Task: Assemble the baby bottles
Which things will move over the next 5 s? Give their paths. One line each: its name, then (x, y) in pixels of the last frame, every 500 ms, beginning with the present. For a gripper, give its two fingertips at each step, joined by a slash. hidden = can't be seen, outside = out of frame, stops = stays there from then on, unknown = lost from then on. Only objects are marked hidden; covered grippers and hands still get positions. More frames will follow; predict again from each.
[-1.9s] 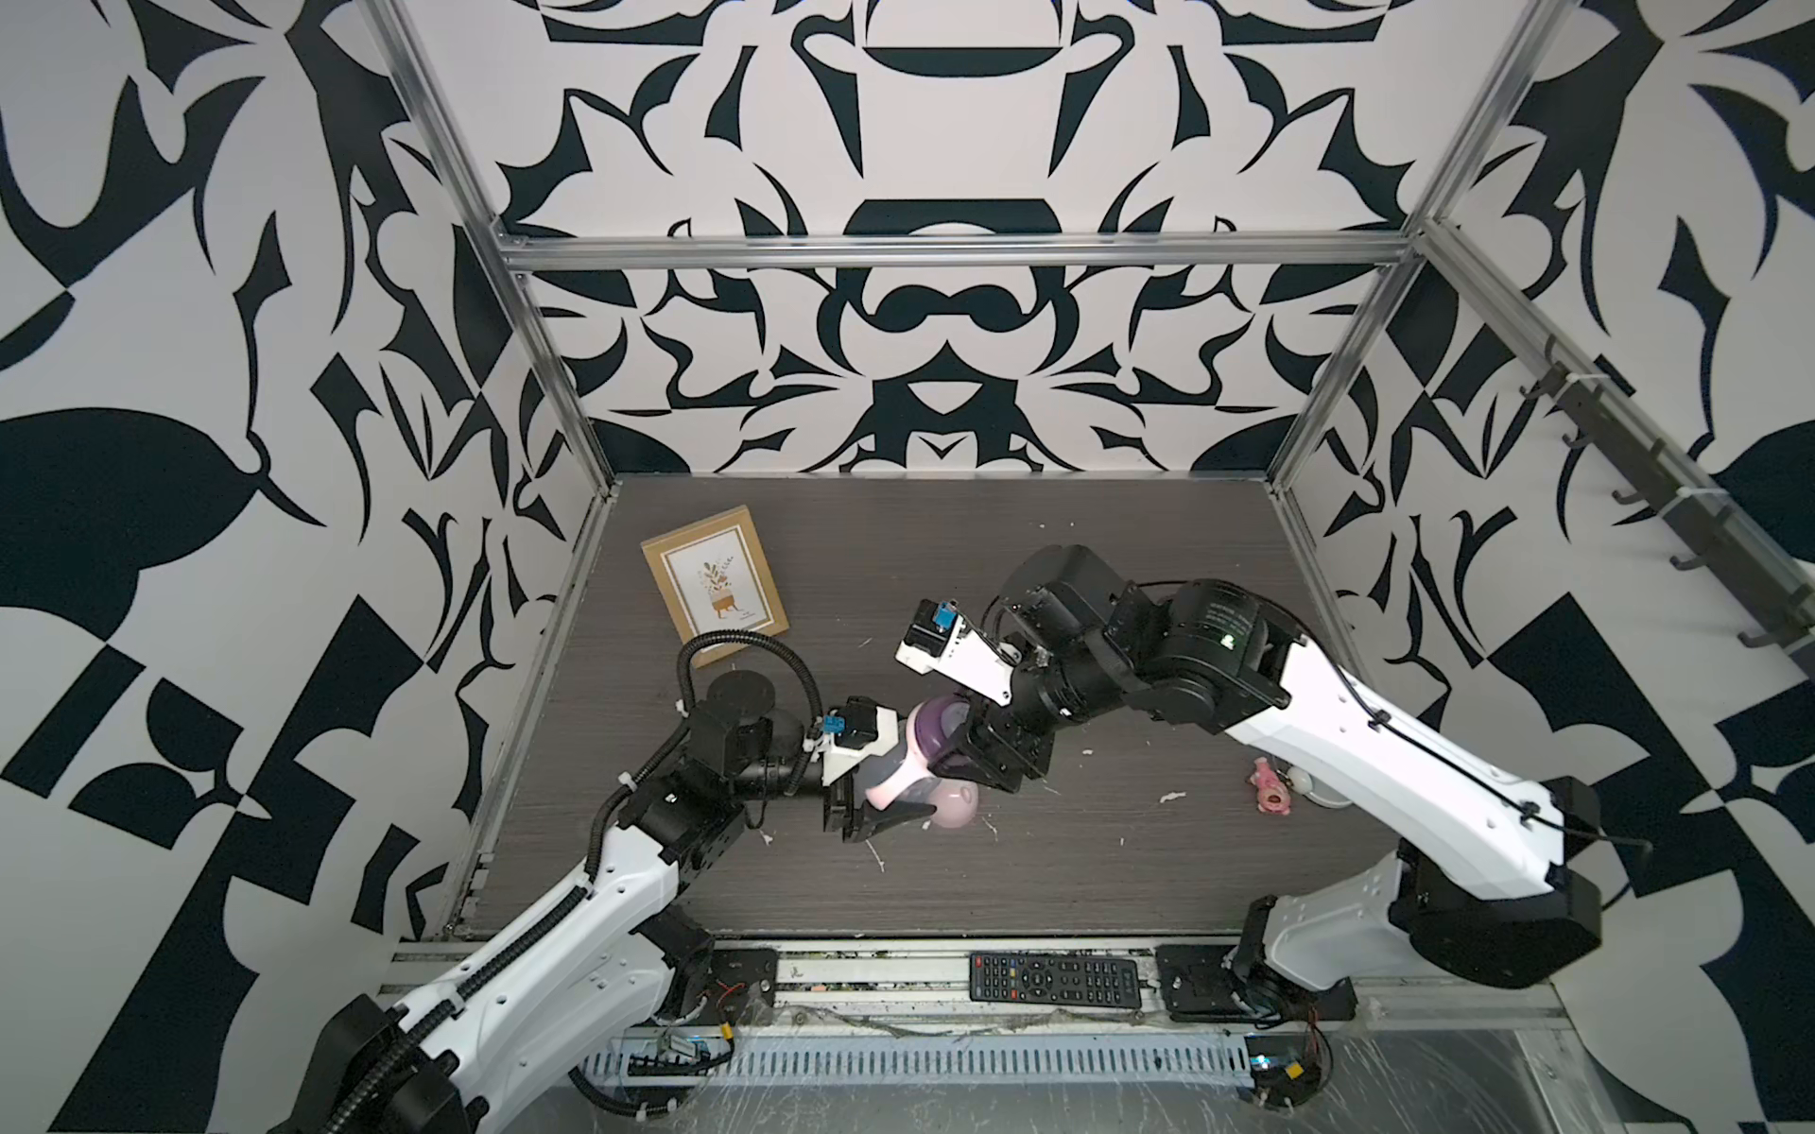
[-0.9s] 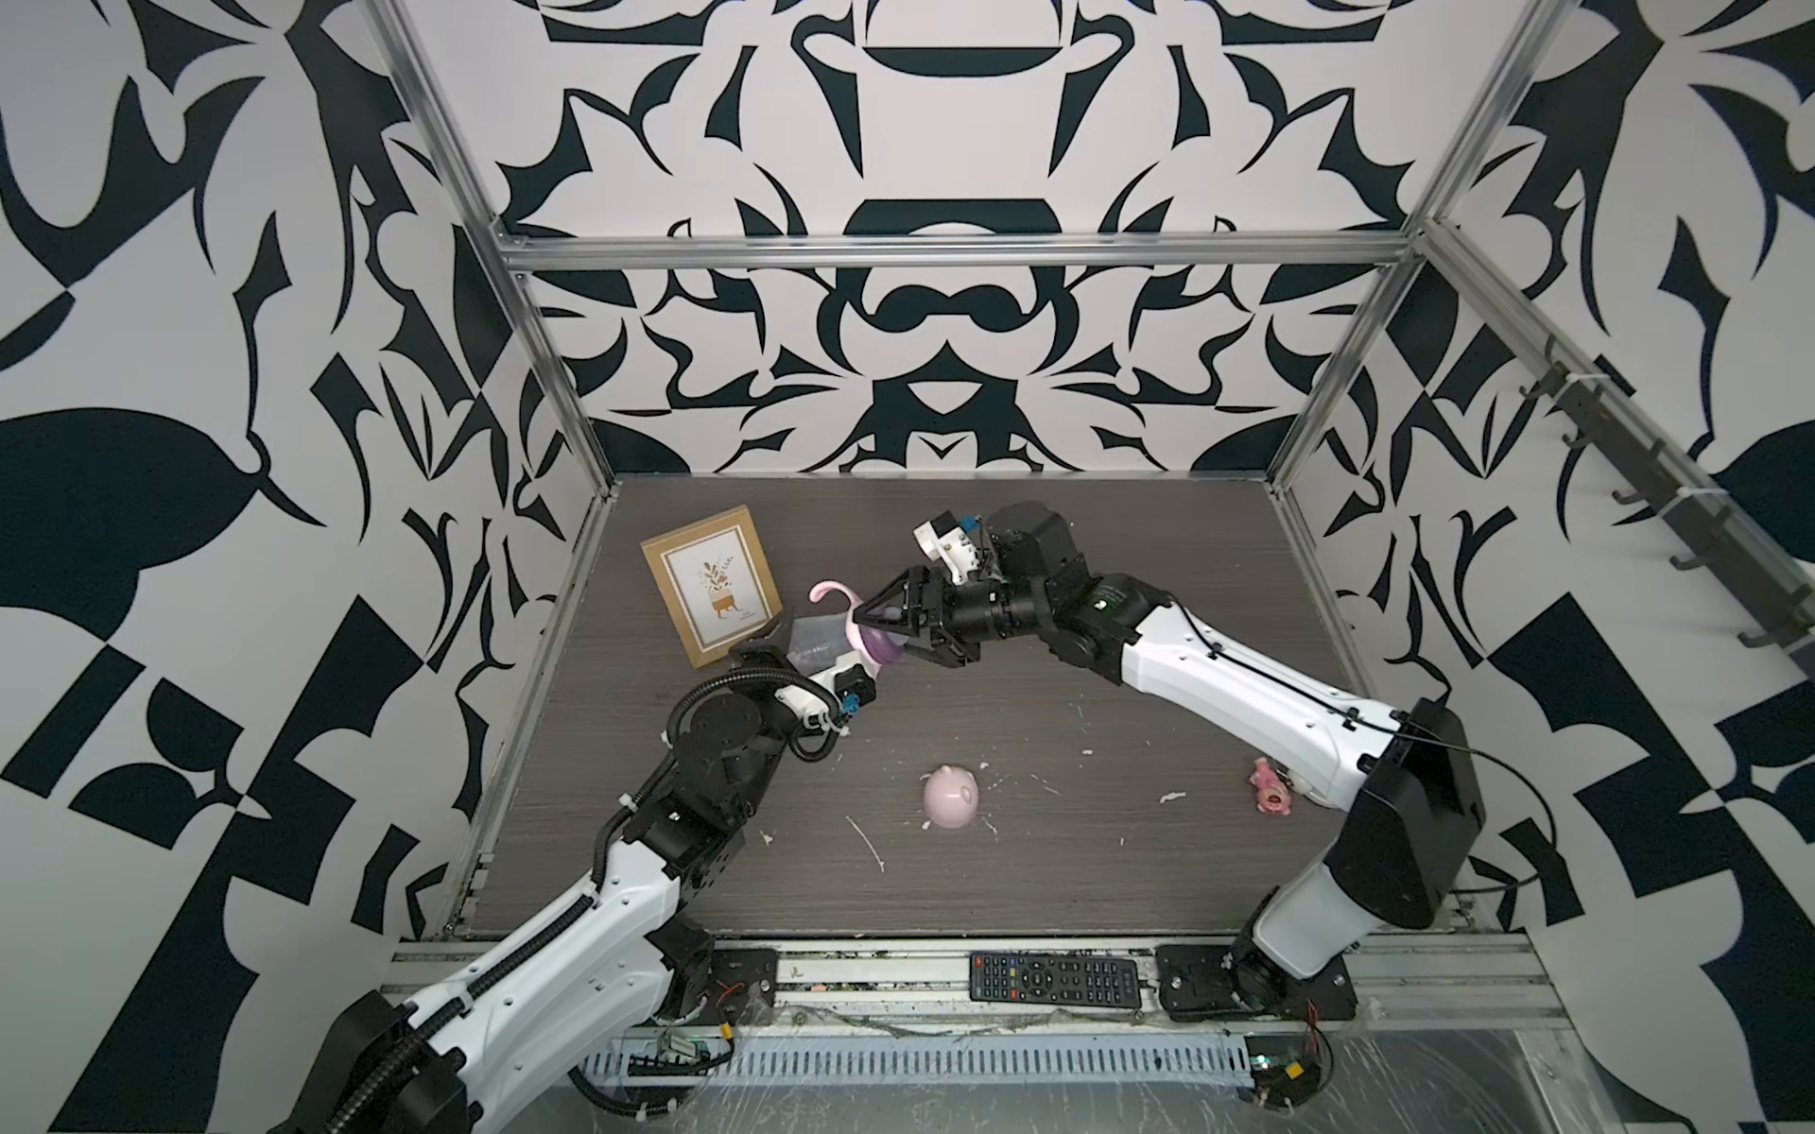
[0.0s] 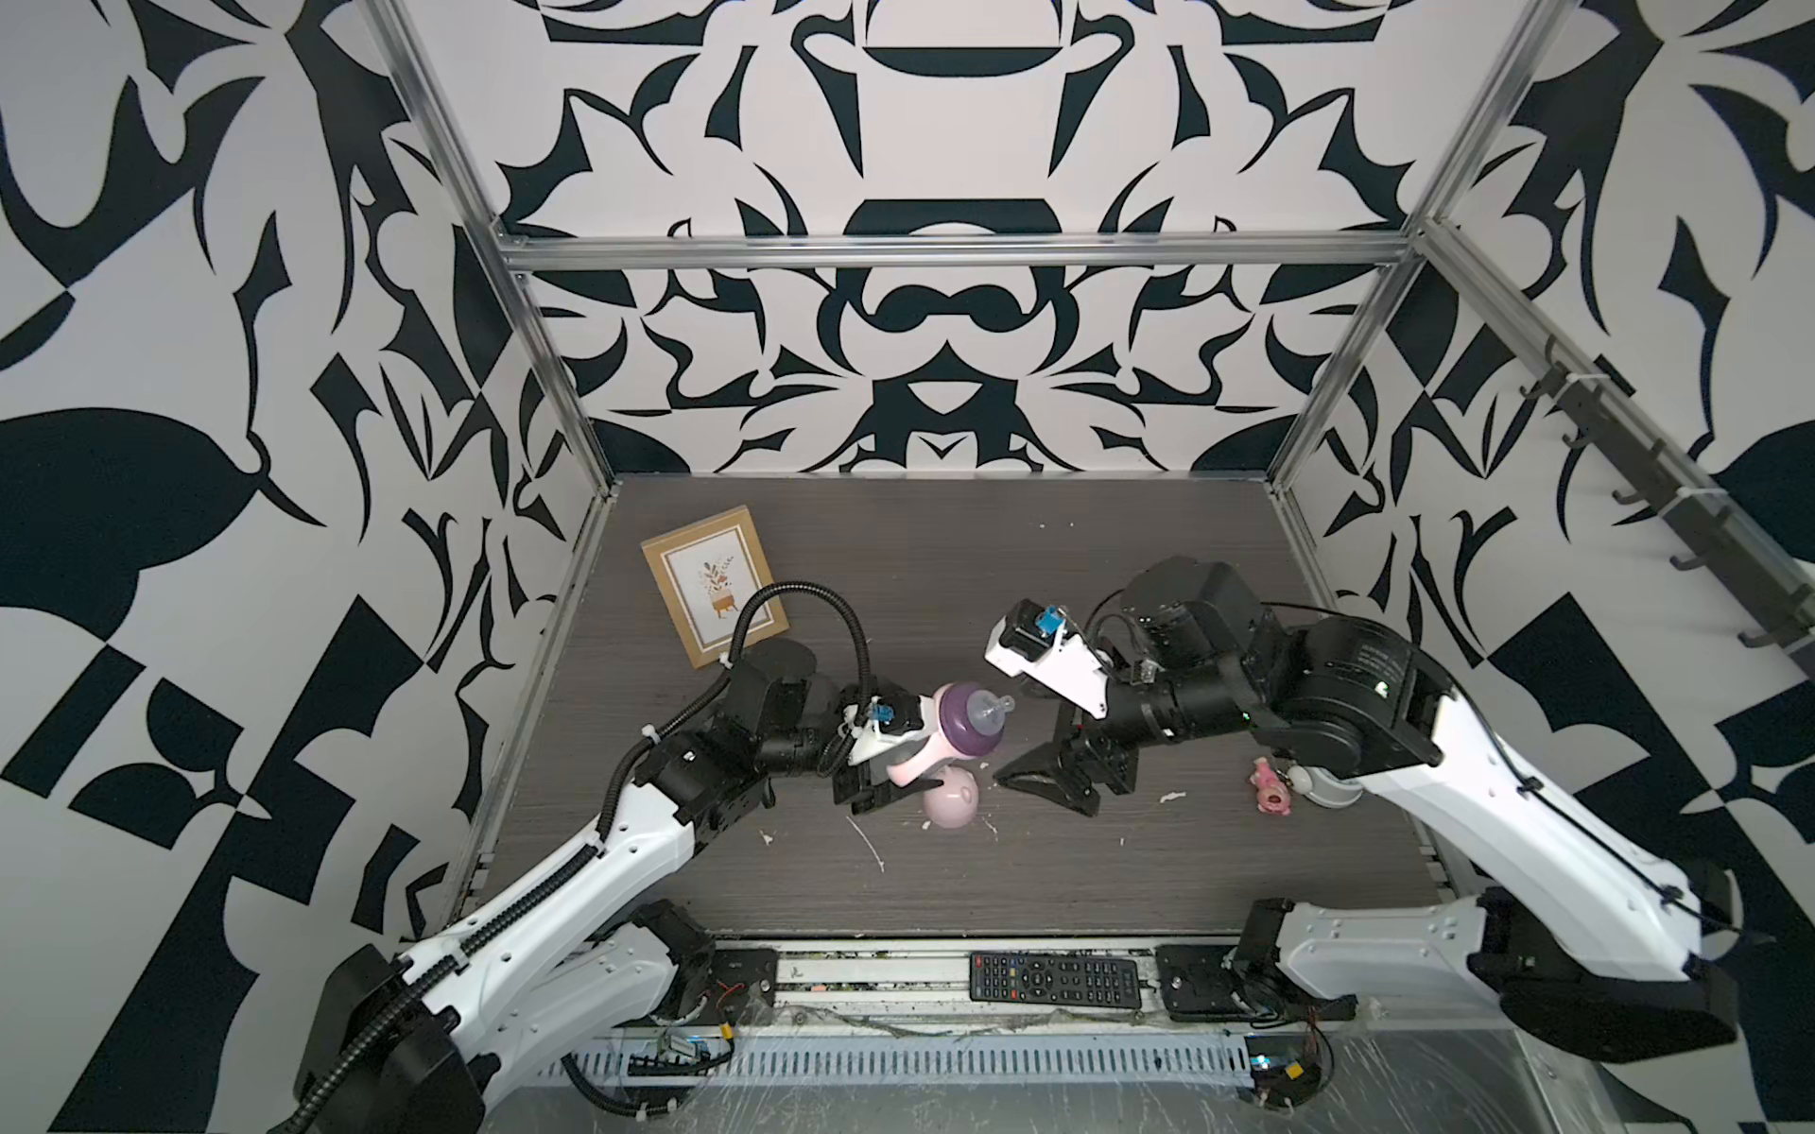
clear baby bottle with pink handles: (925, 746) (939, 774) (932, 776) (922, 777) (896, 751) (871, 692) (861, 668) (864, 666) (869, 669) (911, 652) (991, 625)
robot's left gripper: (928, 705)/(938, 775) (943, 747)/(942, 817) (944, 750)/(942, 820) (928, 759)/(930, 829) (879, 726)/(898, 790) (852, 662)/(886, 720) (828, 631)/(867, 681) (842, 636)/(878, 688) (844, 639)/(879, 693) (840, 633)/(887, 700) (828, 633)/(885, 698)
robot's right gripper: (997, 770)/(1018, 692) (979, 787)/(993, 704) (968, 778)/(979, 717) (954, 782)/(968, 729) (903, 729)/(929, 703) (888, 713)/(932, 693) (881, 689)/(926, 693) (879, 664)/(924, 664) (877, 658)/(912, 660) (916, 639)/(952, 642) (989, 623)/(1033, 607)

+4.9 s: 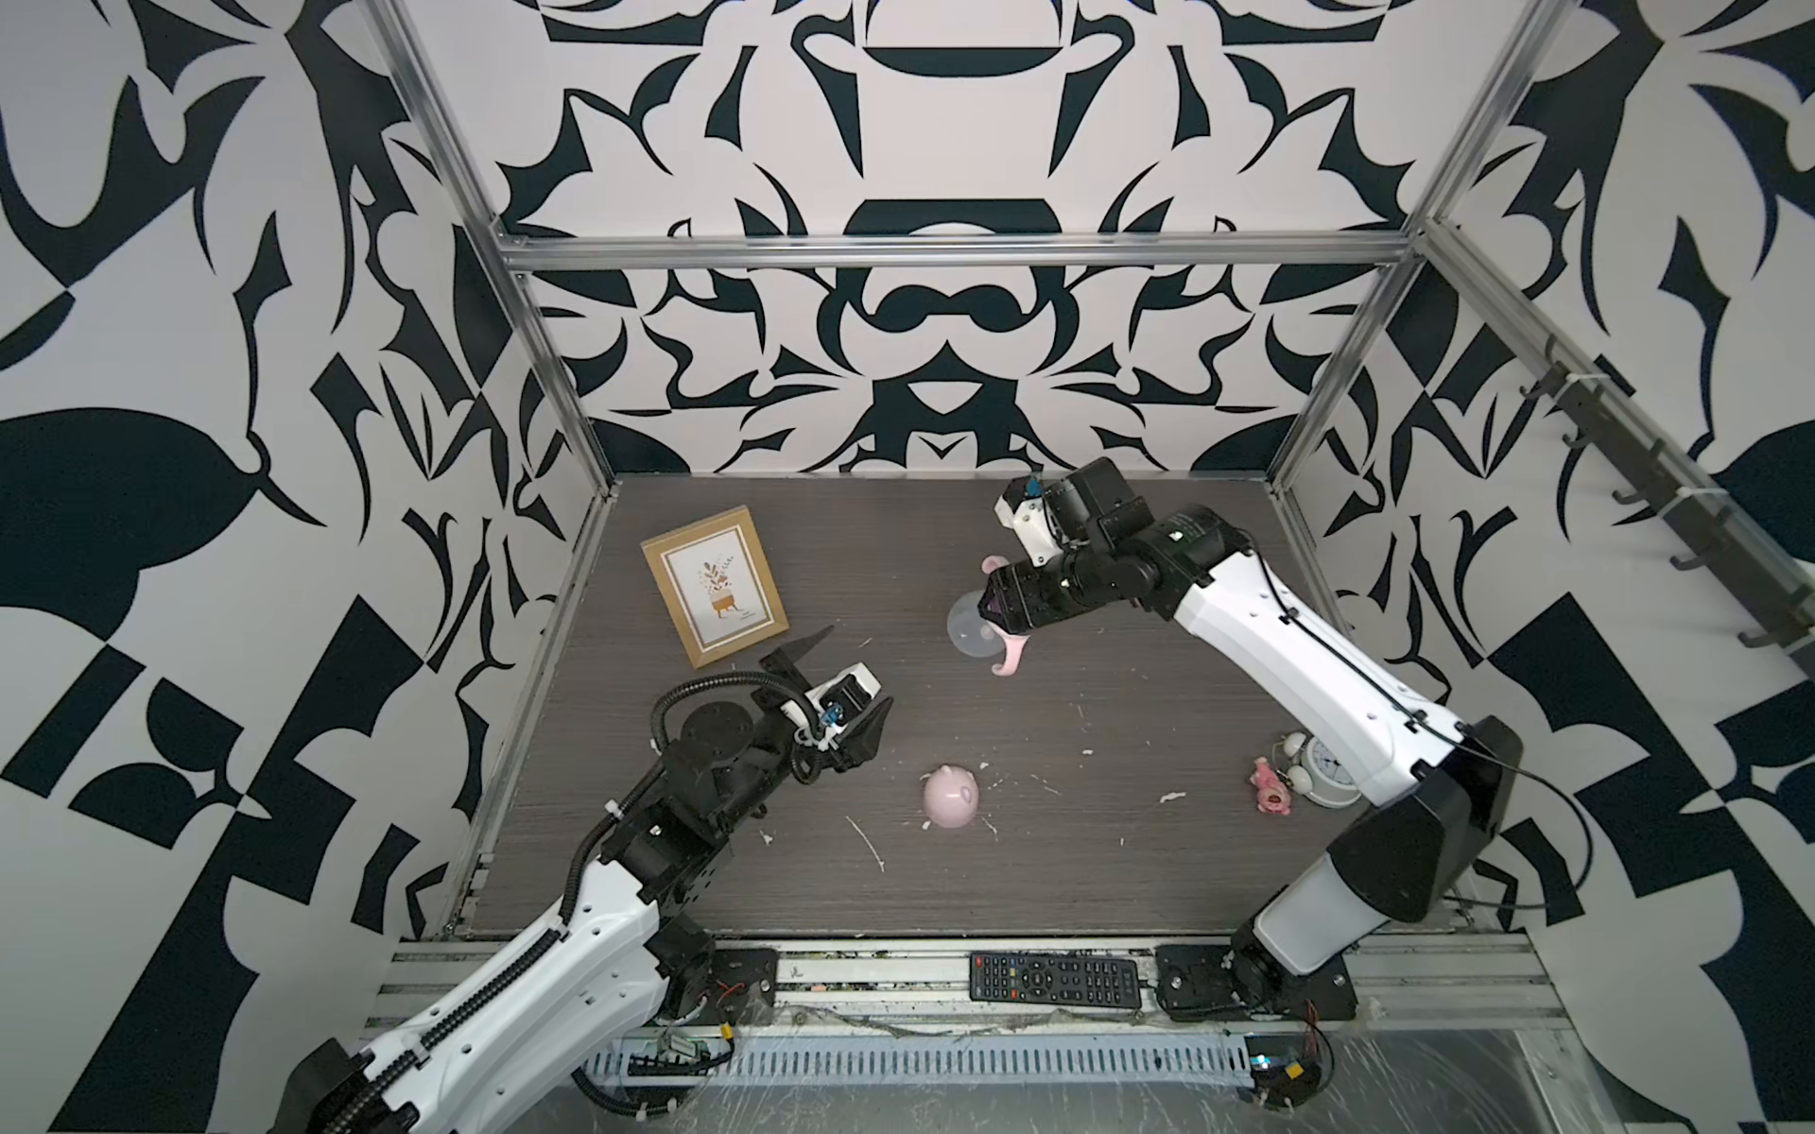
clear baby bottle with pink handles: (987, 618) (1003, 644) (1010, 655) (1010, 651) hidden (1010, 646) stops
robot's left gripper: (833, 630)/(887, 696) (813, 644)/(875, 703) (815, 650)/(877, 706) (813, 655)/(875, 709) (798, 651)/(866, 695) (783, 660)/(854, 696) (775, 667)/(847, 702) stops
robot's right gripper: (983, 608)/(1028, 596) (989, 642)/(1029, 622) (988, 641)/(1027, 621) (987, 628)/(1044, 596) (979, 715)/(1019, 672) (953, 816)/(999, 775) (939, 815)/(982, 780) (924, 808)/(969, 773) (925, 804)/(968, 771) (932, 808)/(972, 777) (922, 777)/(960, 747)

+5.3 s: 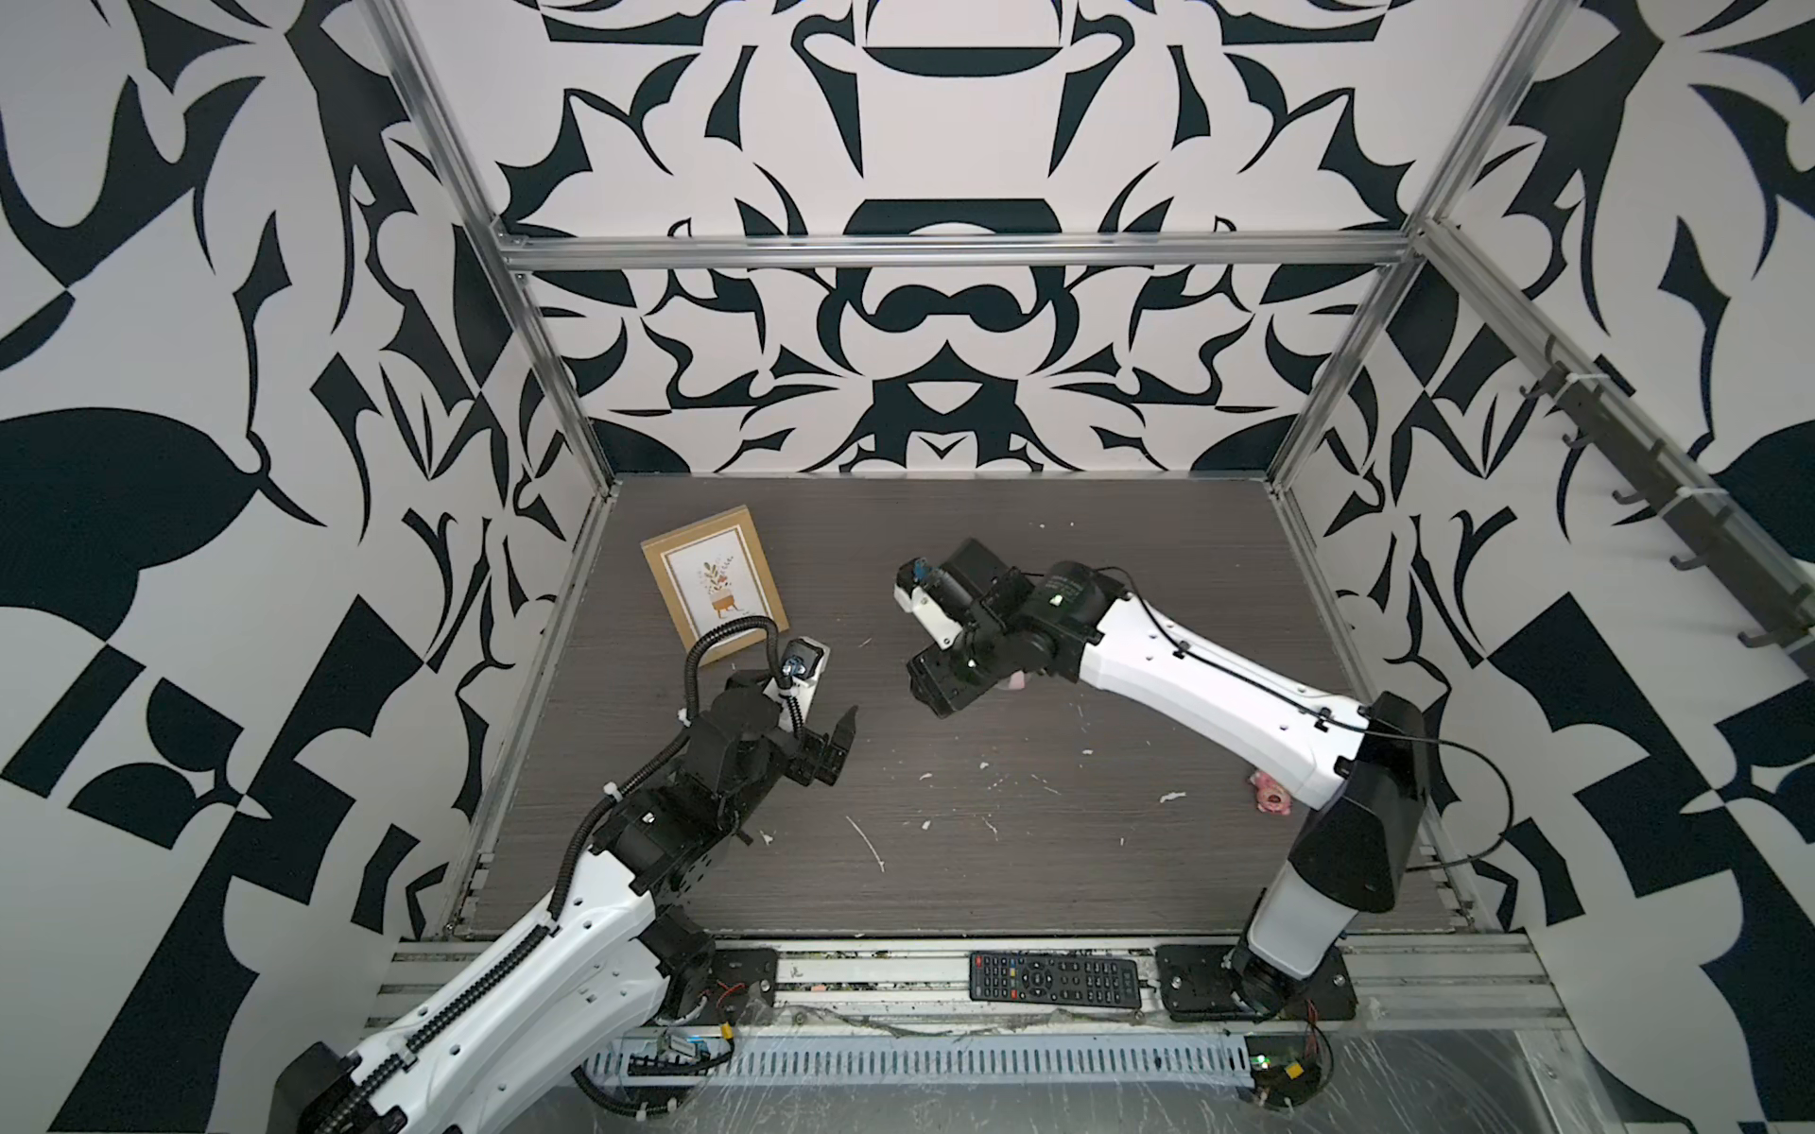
robot's right gripper: (918, 690)/(957, 664) (977, 575)/(1016, 560) (984, 587)/(1022, 569) (988, 577)/(1027, 558) (995, 576)/(1033, 558) (996, 600)/(1033, 581) (990, 613)/(1031, 592) (990, 618)/(1032, 596) (990, 623)/(1035, 601) (989, 624)/(1037, 599) (992, 600)/(1041, 575)

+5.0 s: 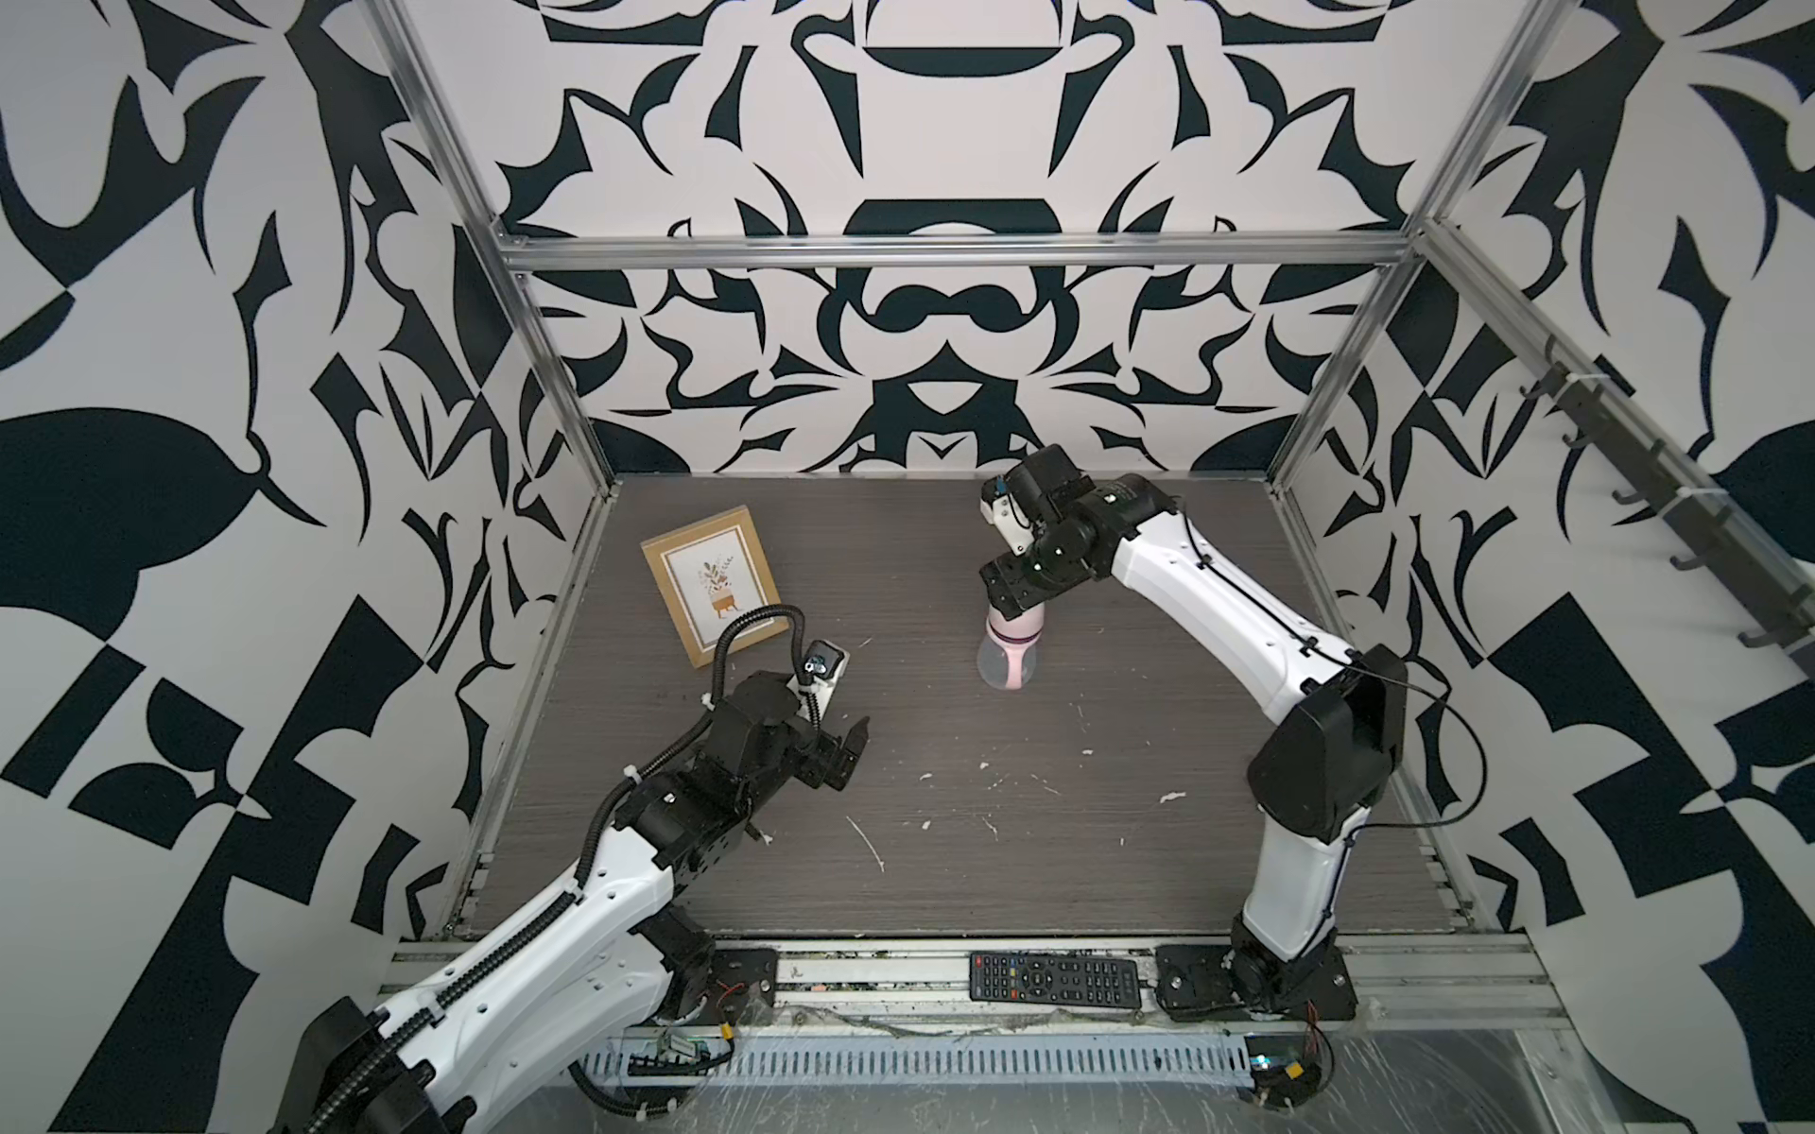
robot's left gripper: (799, 679)/(865, 719) (803, 678)/(868, 719) (817, 656)/(883, 692) (911, 565)/(962, 585) (964, 561)/(1004, 576) (978, 568)/(1014, 581) (984, 575)/(1018, 586) (989, 585)/(1021, 596) (981, 610)/(1012, 621) (976, 613)/(1007, 625) (967, 596)/(1003, 610)
robot's right gripper: (992, 600)/(1041, 575) (995, 607)/(1035, 587) (995, 581)/(1041, 559) (1019, 577)/(1035, 572) (1016, 582)/(1031, 578) (1018, 586)/(1030, 584) (1020, 584)/(1030, 582) (1027, 592)/(1036, 591) (1023, 670)/(1031, 669) (1027, 647)/(1042, 643) (1011, 565)/(1032, 559)

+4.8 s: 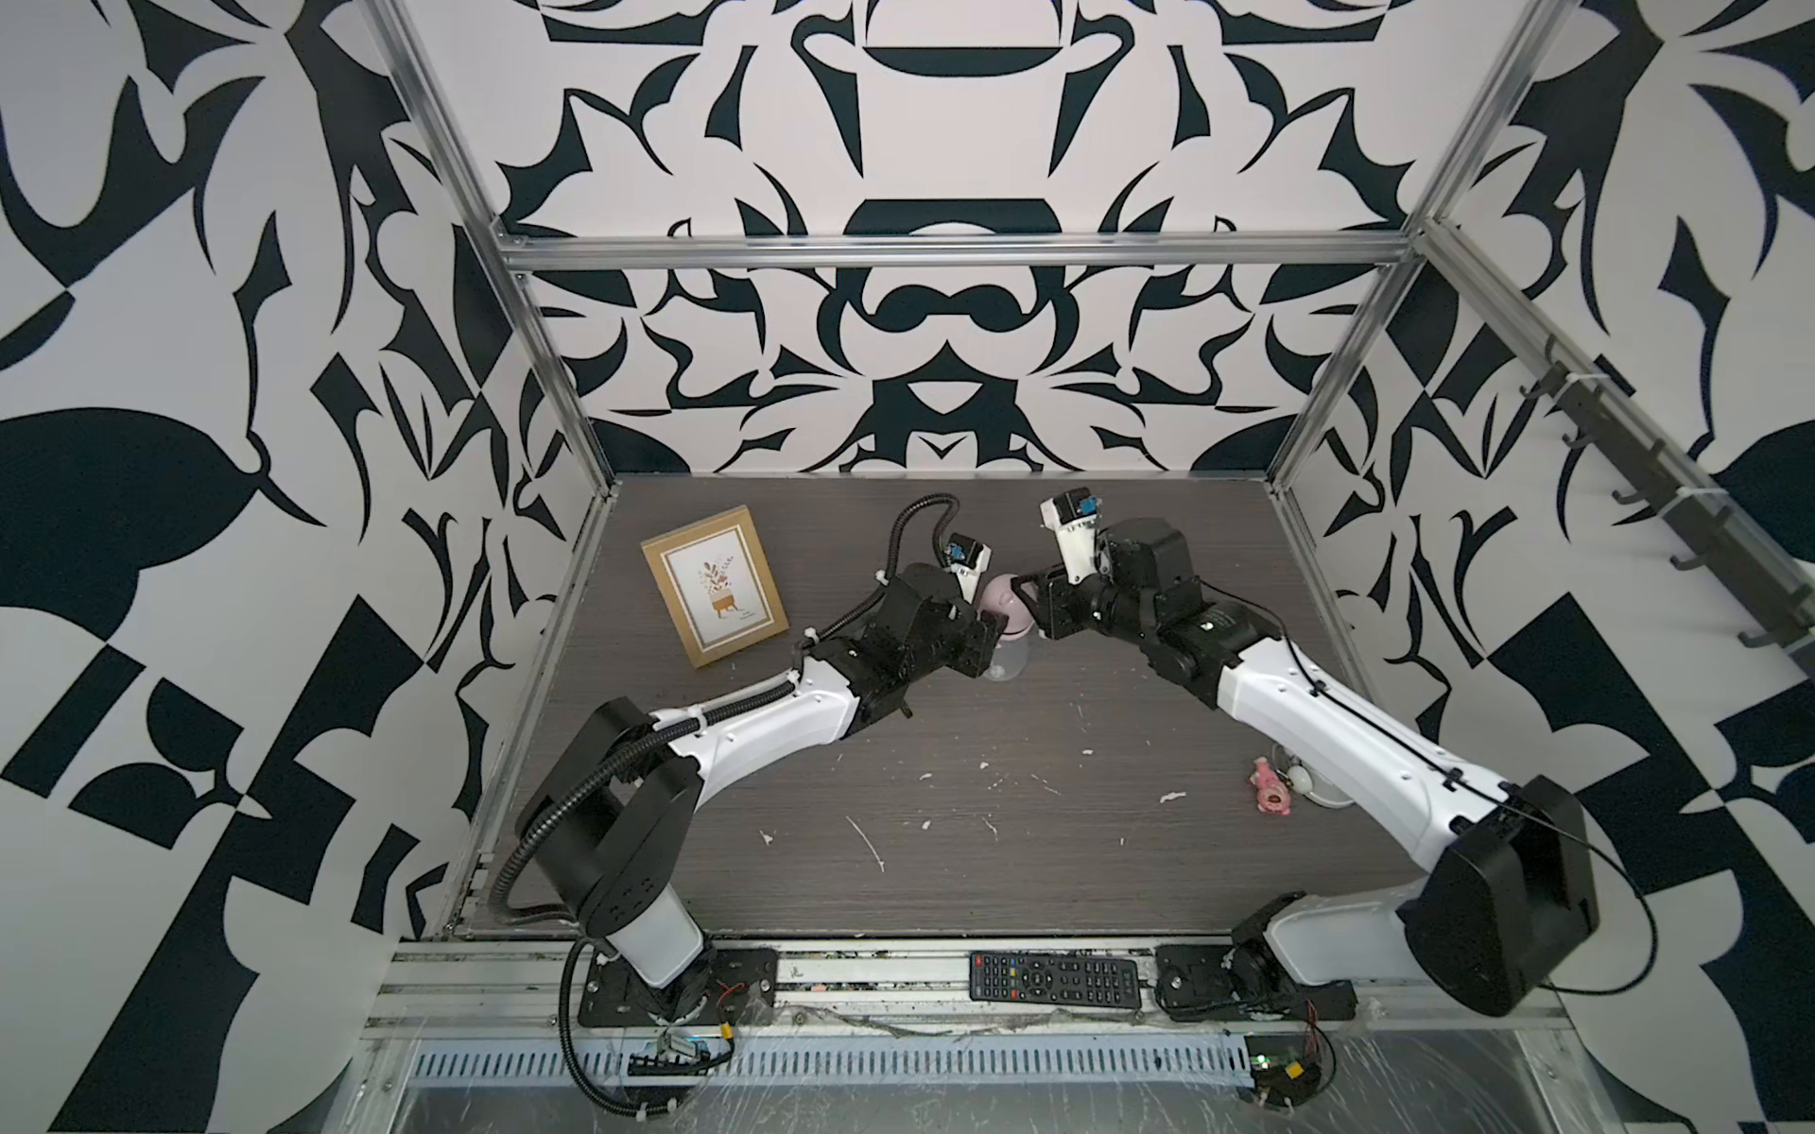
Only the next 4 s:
robot's left gripper: (973, 607)/(1005, 620) (971, 559)/(1006, 571) (968, 567)/(1000, 574) (968, 569)/(997, 576) (947, 606)/(977, 613) (853, 591)/(894, 597) (711, 660)/(774, 661) (695, 653)/(759, 653) (690, 642)/(757, 641)
robot's right gripper: (1016, 583)/(1035, 577) (1002, 572)/(1020, 567) (1004, 569)/(1017, 566) (1003, 570)/(1017, 568) (1004, 570)/(1019, 567) (990, 562)/(1022, 555) (1086, 543)/(1153, 533) (1141, 661)/(1210, 659) (1145, 657)/(1214, 658)

